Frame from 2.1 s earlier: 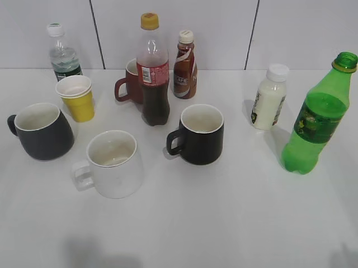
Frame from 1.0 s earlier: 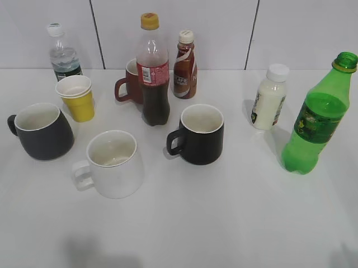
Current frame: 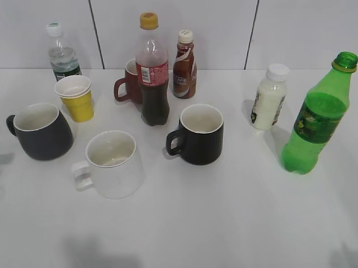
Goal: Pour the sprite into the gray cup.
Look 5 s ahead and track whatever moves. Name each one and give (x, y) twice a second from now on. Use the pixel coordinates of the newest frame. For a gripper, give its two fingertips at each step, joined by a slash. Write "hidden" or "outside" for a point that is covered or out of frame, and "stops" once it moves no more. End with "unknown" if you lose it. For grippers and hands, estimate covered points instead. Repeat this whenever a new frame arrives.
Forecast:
gray mug: (42, 131) (42, 131) (43, 131) (45, 132) (45, 133) (30, 128) (25, 120) (31, 112) (42, 100) (70, 110) (122, 139)
green Sprite bottle: (318, 116) (318, 116) (318, 116) (318, 116) (318, 116) (318, 116) (318, 116) (318, 116) (316, 115) (310, 107) (305, 93)
robot's left gripper: outside (2, 124)/(17, 128) (19, 123)/(33, 129) (39, 118)/(47, 122) (35, 120)/(37, 121) (17, 116)/(20, 117) (11, 107)/(13, 108) (19, 98)/(22, 99) (38, 81)/(41, 83) (41, 78)/(44, 80) (111, 108)/(113, 111)
robot's right gripper: outside outside outside outside outside outside (323, 140)/outside (312, 145)/(352, 146) (284, 154)/(316, 156) (284, 134)/(311, 134) (284, 116)/(308, 107)

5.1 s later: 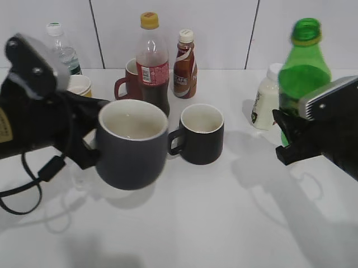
gray mug: (130, 144) (160, 150) (168, 152) (168, 152) (168, 152) (168, 152) (172, 145) (105, 111) (35, 86) (30, 117) (43, 132)
green Sprite bottle: (304, 90) (271, 75) (254, 73) (249, 74) (248, 71) (247, 67) (248, 74) (296, 85) (341, 93) (330, 91) (328, 90)
robot's left gripper: (123, 111)/(125, 114) (152, 111)/(154, 114) (156, 114)/(158, 117) (156, 114)/(158, 116) (156, 114)/(158, 116) (156, 114)/(159, 116) (158, 110)/(161, 113) (133, 63)/(136, 65) outside (16, 114)/(19, 114) (26, 125)/(30, 125)
robot's right gripper: (280, 116)/(304, 103) (266, 90)/(283, 65) (259, 76)/(270, 48) (258, 76)/(265, 47) (259, 70)/(266, 41) (259, 65)/(266, 36) (252, 77)/(263, 49) (255, 72)/(279, 57) (317, 95)/(343, 94) (303, 108)/(327, 107) (299, 108)/(323, 106)

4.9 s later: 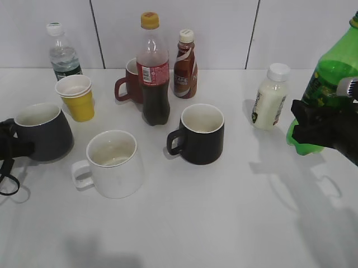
green Sprite bottle: (327, 89) (330, 96) (333, 103) (329, 113) (326, 118) stops
robot's left gripper: (26, 125)/(28, 125) (23, 124)/(32, 125) (19, 140)/(29, 142) (11, 135)/(21, 137) (2, 116)/(14, 118) outside outside outside outside stops
robot's right gripper: (300, 108)/(324, 106) (299, 108)/(323, 106) (303, 113)/(327, 112) (303, 139)/(326, 139) (301, 128)/(334, 128) (323, 71)/outside (343, 30)/outside outside outside outside outside

